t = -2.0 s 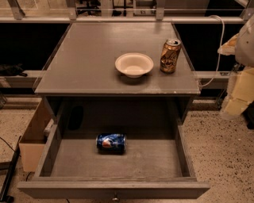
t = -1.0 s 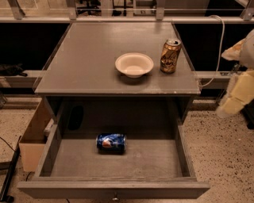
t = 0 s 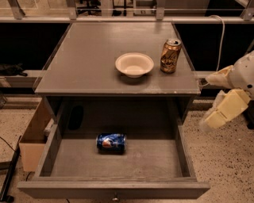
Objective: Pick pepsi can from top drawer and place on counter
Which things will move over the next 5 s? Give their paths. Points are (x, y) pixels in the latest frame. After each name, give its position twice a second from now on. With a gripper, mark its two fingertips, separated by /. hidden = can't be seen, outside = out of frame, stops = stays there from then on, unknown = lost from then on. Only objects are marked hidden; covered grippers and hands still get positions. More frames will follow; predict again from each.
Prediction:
robot gripper with yellow fingers: (206, 79)/(202, 128) (203, 88)/(192, 141) (199, 98)/(182, 154) (189, 111)/(162, 167) (163, 131)/(121, 180) (162, 132)/(120, 181) (159, 133)/(117, 182) (156, 125)/(119, 171) (156, 119)/(120, 161) (153, 116)/(120, 154) (145, 114)/(118, 155)

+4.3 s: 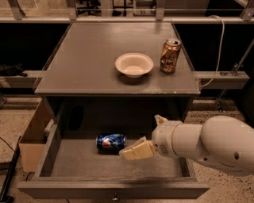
robot gripper with yellow fingers: (156, 116)/(120, 154) (148, 114)/(118, 155) (139, 113)/(117, 156) (132, 111)/(115, 157) (125, 113)/(113, 159) (121, 116)/(112, 162) (118, 120)/(110, 159) (114, 127)/(108, 152) (112, 130)/(108, 148) (113, 131)/(109, 147) (114, 130)/(110, 147)

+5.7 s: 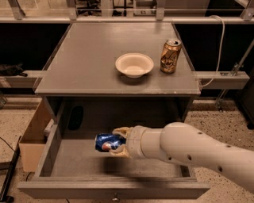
blue Pepsi can: (112, 143) (114, 142) (138, 120) (156, 100) (156, 93) (145, 90) (131, 77) (109, 70) (106, 69) (95, 63) (88, 62)
robot gripper with yellow fingers: (113, 132)/(110, 152) (114, 129)/(113, 153) (138, 106)/(136, 131) (157, 85)/(153, 110) (156, 79)/(153, 103) (145, 76)/(143, 99) (132, 61)/(131, 86) (107, 55)/(110, 79) (104, 54)/(107, 77) (93, 50)/(97, 71) (86, 49)/(90, 68)

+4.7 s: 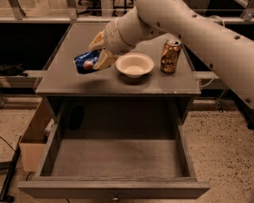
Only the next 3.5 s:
blue Pepsi can: (92, 61) (86, 62) (84, 64) (84, 67) (87, 70) stops
robot gripper with yellow fingers: (89, 48)/(93, 68) (84, 49)/(88, 68) (82, 51)/(85, 69) (82, 54)/(85, 72) (85, 57)/(88, 75) (86, 59)/(89, 76) (86, 59)/(89, 76) (87, 56)/(91, 78)

